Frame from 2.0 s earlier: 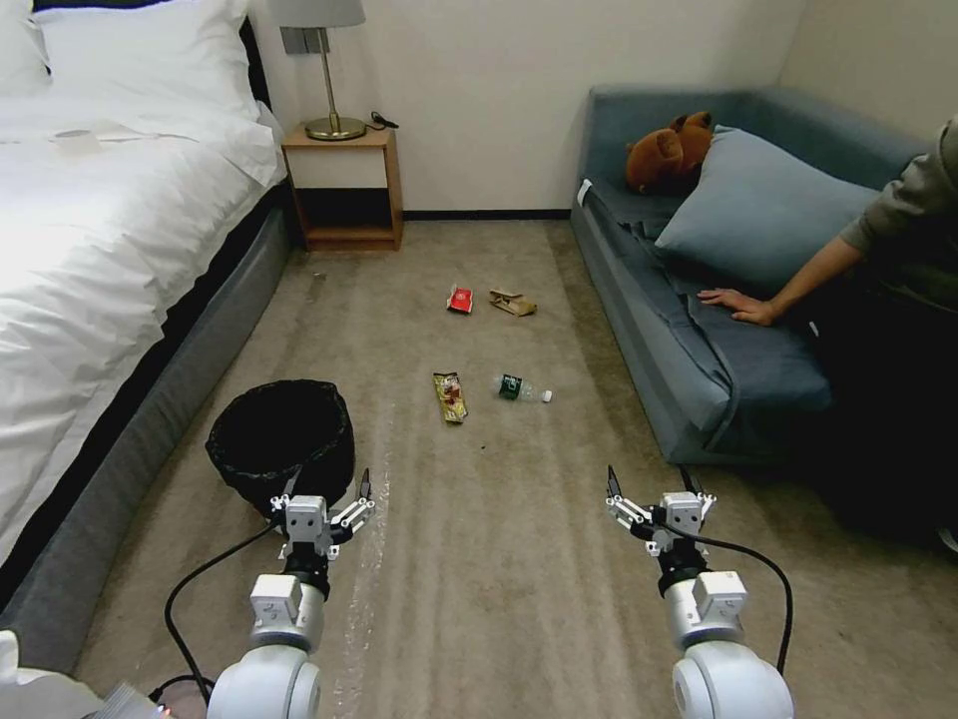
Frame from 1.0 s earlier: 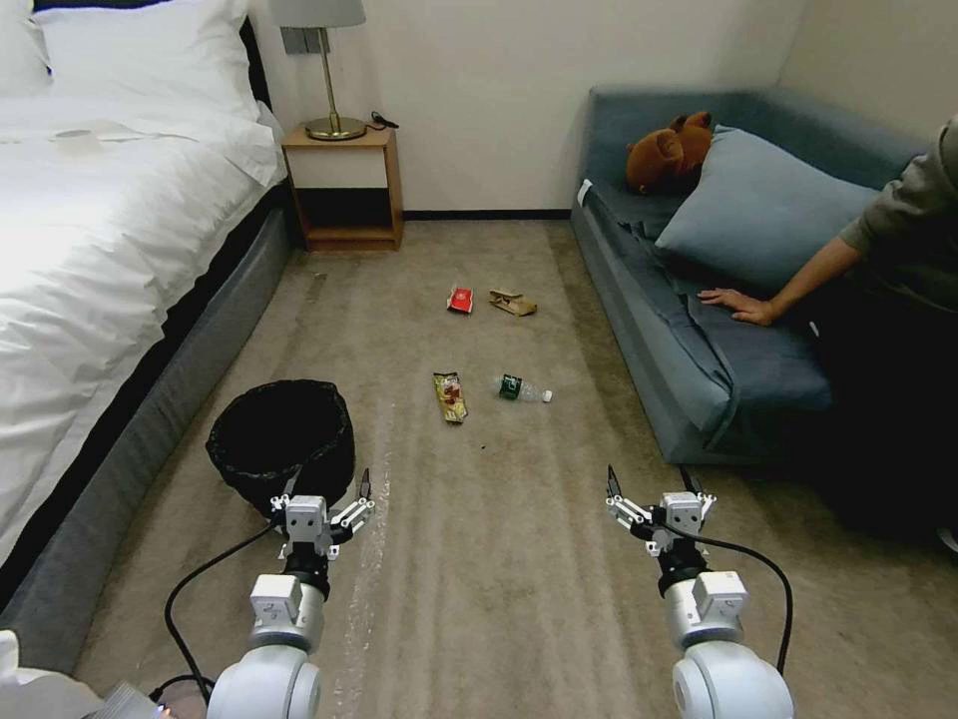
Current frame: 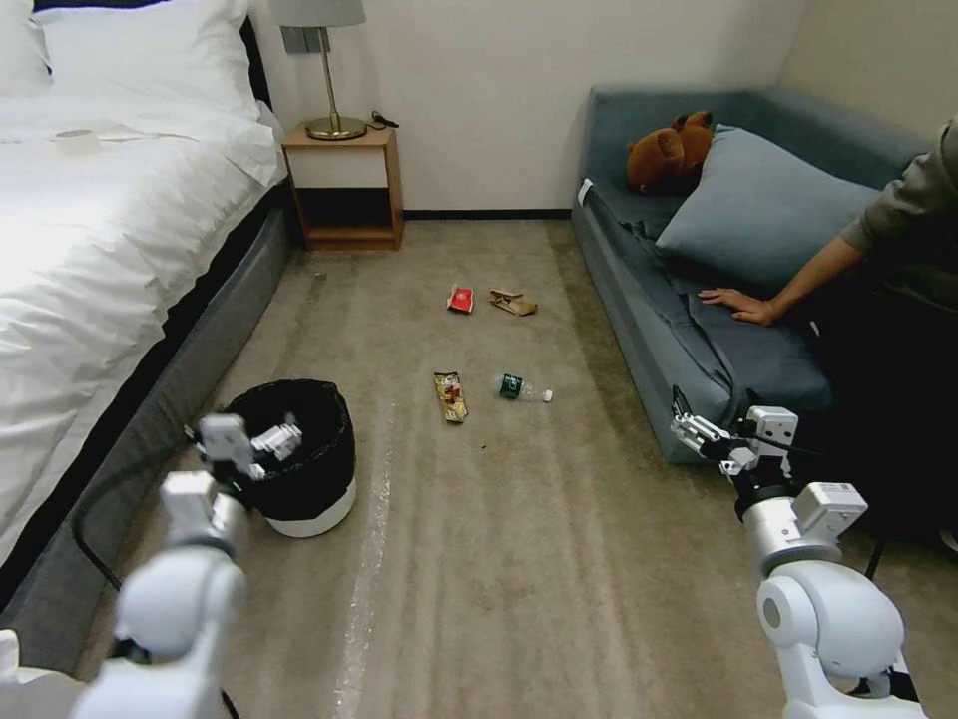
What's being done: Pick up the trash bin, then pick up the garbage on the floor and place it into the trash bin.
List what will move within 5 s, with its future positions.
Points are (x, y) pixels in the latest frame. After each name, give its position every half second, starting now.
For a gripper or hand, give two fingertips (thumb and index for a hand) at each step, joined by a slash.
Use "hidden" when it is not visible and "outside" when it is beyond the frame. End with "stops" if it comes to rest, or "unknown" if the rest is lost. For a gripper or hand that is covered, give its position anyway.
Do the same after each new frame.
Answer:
robot's left gripper: (221, 414)/(292, 411) (194, 413)/(267, 406) (179, 464)/(240, 429) (194, 494)/(246, 454) (213, 484)/(259, 445) (226, 481)/(255, 454) (241, 474)/(245, 470) (227, 486)/(228, 486) (210, 473)/(211, 472) (209, 471)/(211, 471) (203, 468)/(204, 467)
robot's right gripper: (749, 394)/(675, 390) (724, 399)/(653, 399) (712, 413)/(644, 415) (702, 419)/(635, 424) (692, 428)/(625, 434) (686, 434)/(619, 441) (688, 433)/(620, 441) (695, 437)/(627, 440) (686, 428)/(619, 430) stops

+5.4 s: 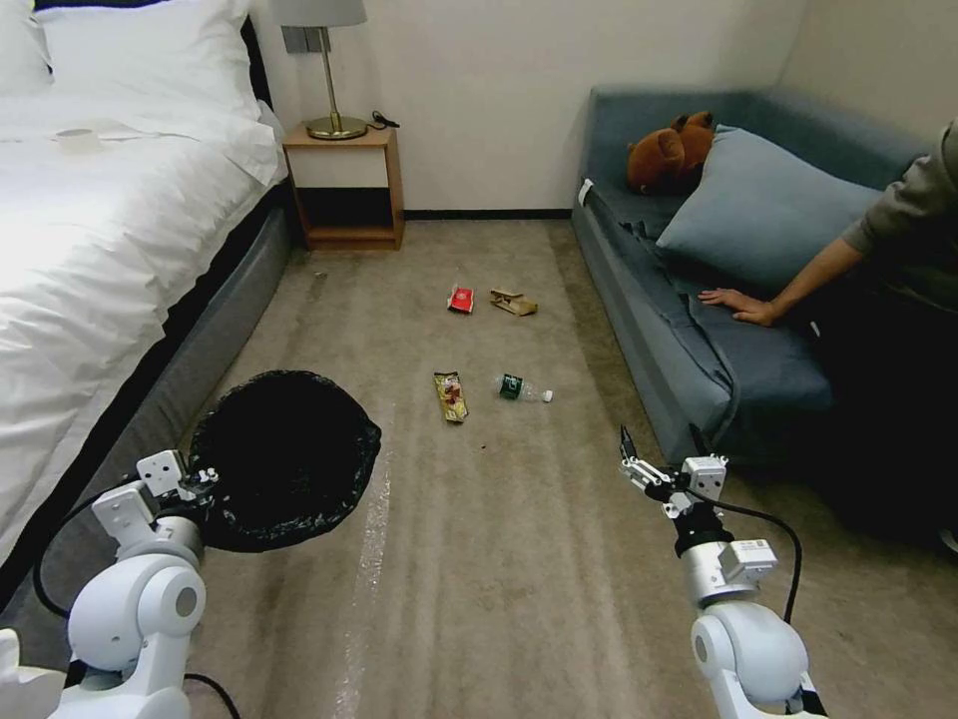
plastic bottle with green label: (521, 389) (521, 389) (521, 389) (522, 394) (524, 409) (525, 427) (530, 447) (530, 467) (532, 488) (534, 511) (536, 534)
gold snack wrapper: (451, 397) (451, 397) (451, 397) (451, 403) (451, 418) (449, 437) (448, 456) (446, 477) (444, 501) (443, 524) (442, 548)
human hand: (733, 316)/(702, 301) (733, 316)/(702, 301) (733, 316)/(702, 301) (738, 322)/(706, 307) (750, 337)/(716, 321) (762, 354)/(726, 337) (779, 375)/(742, 356) (792, 395)/(752, 375) (808, 417)/(765, 394) (826, 442)/(781, 416) (844, 466)/(796, 439)

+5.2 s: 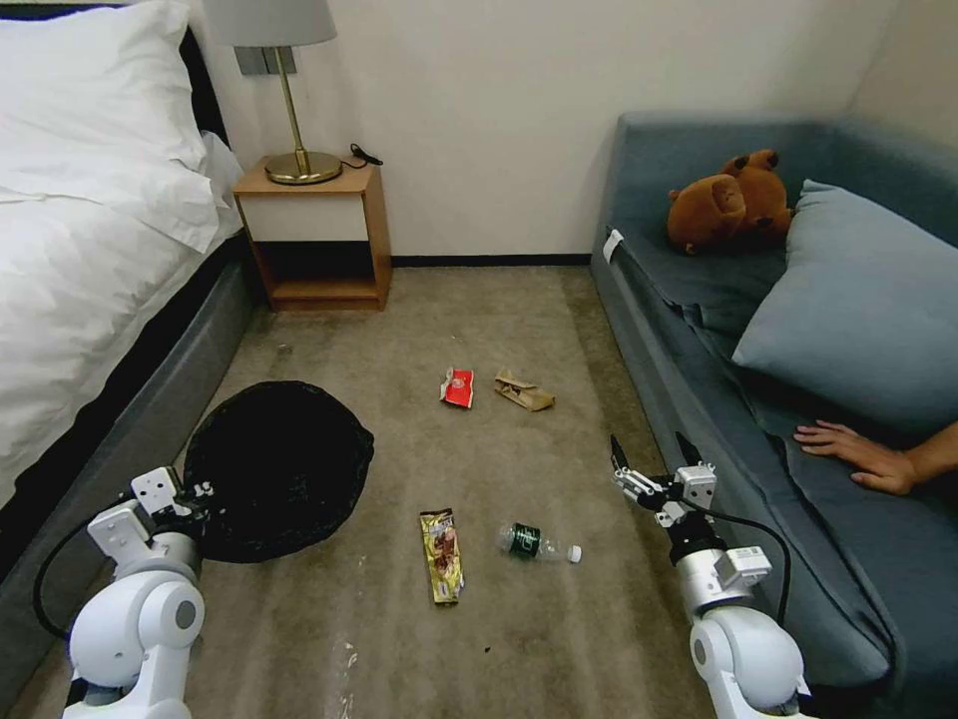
trash bin with black liner: (278, 472) (275, 478) (277, 487) (287, 485) (294, 486) (301, 487) (301, 488) (302, 490) (303, 491) stops
plastic bottle with green label: (537, 544) (540, 574) (540, 575) (540, 575) (540, 575) (540, 575) (540, 577) (540, 577) (542, 575) (546, 567) (517, 521)
gold snack wrapper: (442, 557) (440, 589) stops
human hand: (852, 476)/(802, 448) (876, 511)/(822, 479) stops
robot's left gripper: (200, 471)/(202, 470) (201, 476)/(203, 475) (199, 486)/(200, 485) (206, 494)/(207, 494) (213, 491)/(215, 490) (231, 484)/(233, 483) (226, 489)/(228, 489) (226, 493)/(227, 493) (228, 493)/(229, 493) (229, 494)/(231, 494) (237, 493)/(238, 493)
robot's right gripper: (680, 436)/(617, 439) (677, 436)/(614, 440) (674, 432)/(610, 440) (613, 437)/(562, 474) (562, 472)/(533, 521) (534, 531)/(520, 583) (545, 547)/(530, 596) (555, 551)/(539, 597) (549, 566)/(539, 591) (551, 571)/(546, 583) (545, 519)/(538, 529)

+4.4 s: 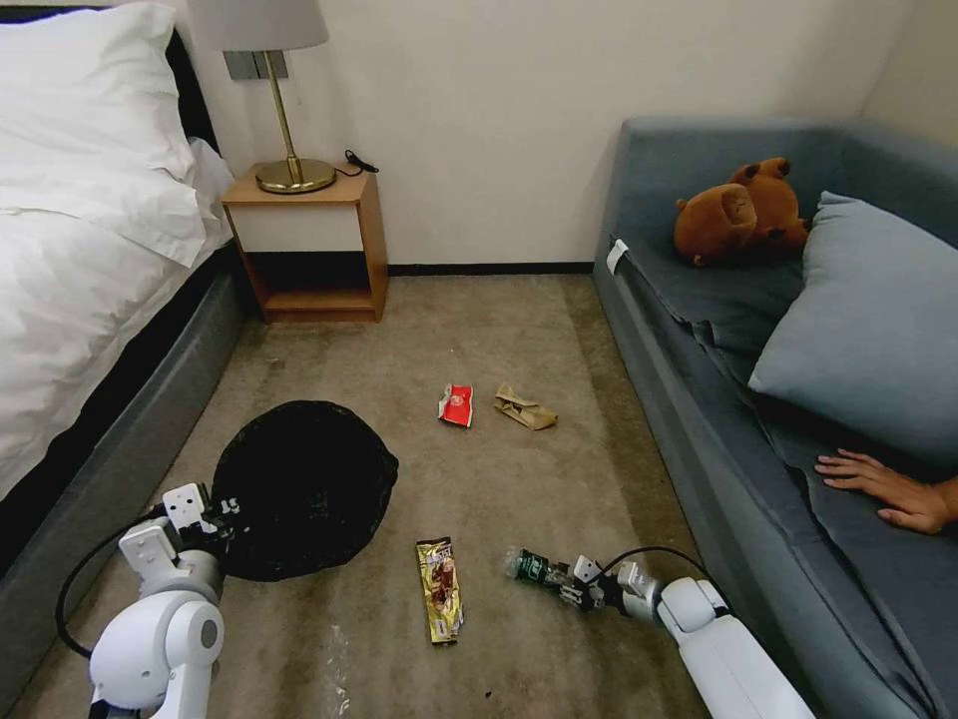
trash bin with black liner: (304, 490) (309, 492) (317, 492) (325, 493) (333, 494) (342, 492) (344, 490) (340, 488) (335, 486) stops
plastic bottle with green label: (545, 572) (524, 528) (473, 475) (421, 422) (366, 411) (323, 424) (323, 478) (346, 524) (348, 523) stops
robot's left gripper: (230, 494)/(231, 493) (236, 495)/(237, 495) (245, 491)/(246, 490) (253, 494)/(255, 494) (260, 494)/(262, 493) (273, 493)/(274, 493) (274, 494)/(275, 493) (273, 491)/(274, 491) (262, 484)/(263, 484) stops
robot's right gripper: (550, 571)/(545, 583) (549, 528)/(542, 539) (505, 459)/(494, 468) (438, 413)/(425, 422) (372, 414)/(358, 426) (335, 425)/(321, 438) (330, 442)/(301, 468) (346, 432)/(295, 479) (443, 373)/(390, 404) (517, 426)/(469, 448) (489, 483)/(445, 509)

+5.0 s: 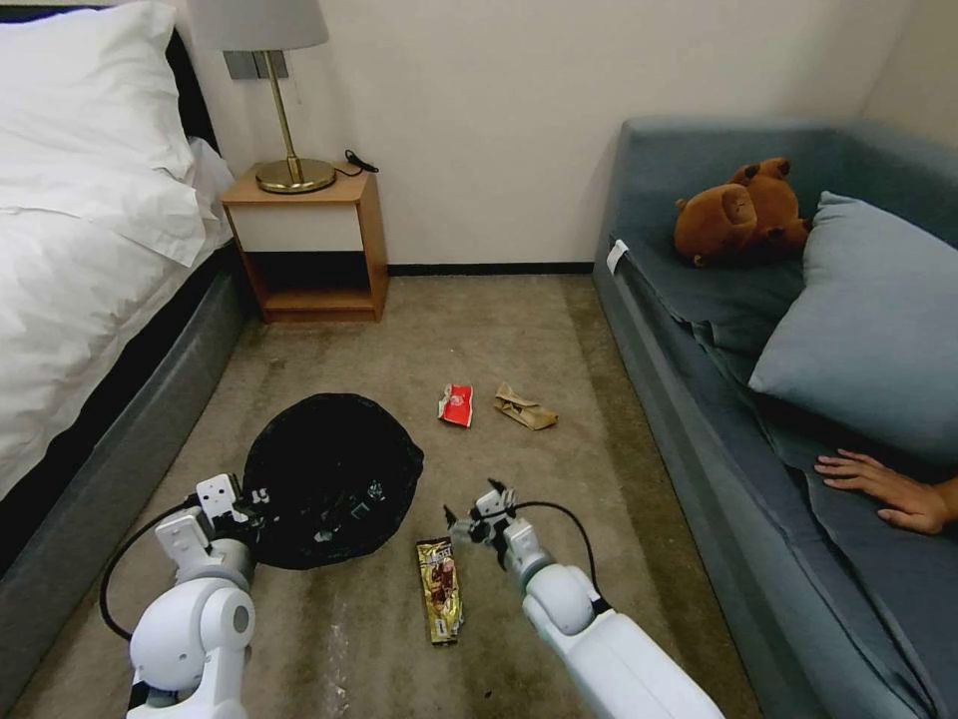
gold snack wrapper: (440, 592) (440, 592) (440, 592) (440, 592) (438, 587) (439, 577) (439, 571) (455, 553) (489, 497) (460, 429) (431, 361)
robot's right gripper: (492, 479)/(447, 505) (456, 524)/(415, 555) (455, 549)/(415, 580) (457, 563)/(419, 594) (456, 572)/(418, 604) (451, 574)/(433, 590) (443, 582)/(443, 582) (456, 566)/(456, 566) (491, 505)/(491, 506) (489, 421)/(489, 421) (424, 376)/(424, 376)

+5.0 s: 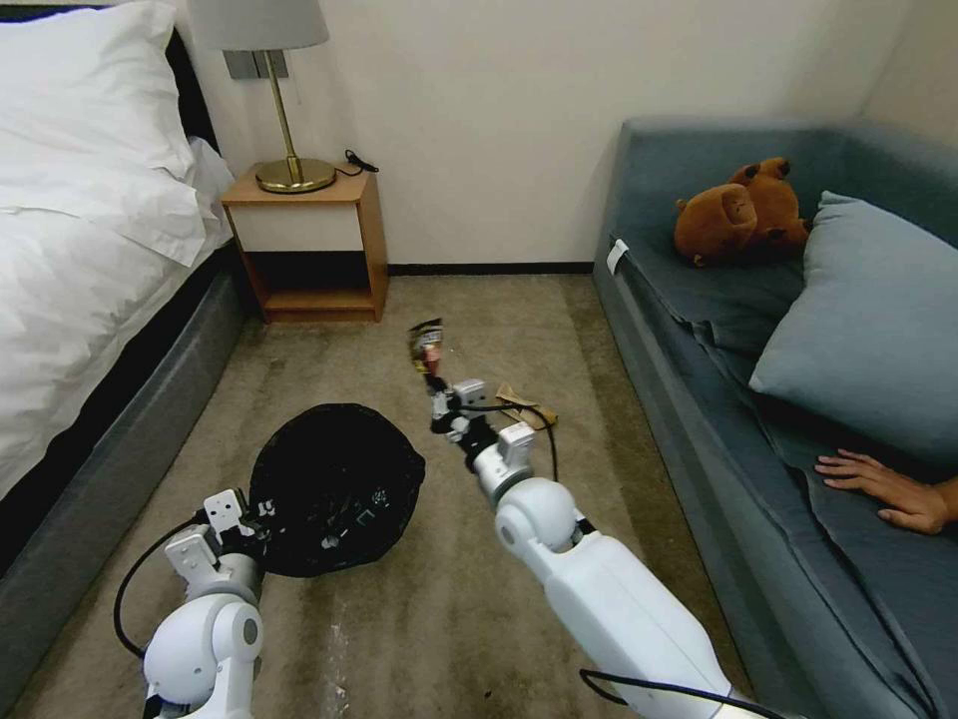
gold snack wrapper: (431, 361) (356, 392) (353, 433) (346, 458) (344, 511) (341, 508) (337, 505) stops
robot's right gripper: (424, 376)/(424, 376) (360, 408)/(360, 408) (358, 452)/(355, 453) (368, 460)/(337, 480) (384, 452)/(330, 486) (424, 401)/(366, 424) (584, 374)/(525, 379) (602, 413)/(542, 419) (597, 422)/(538, 429) stops

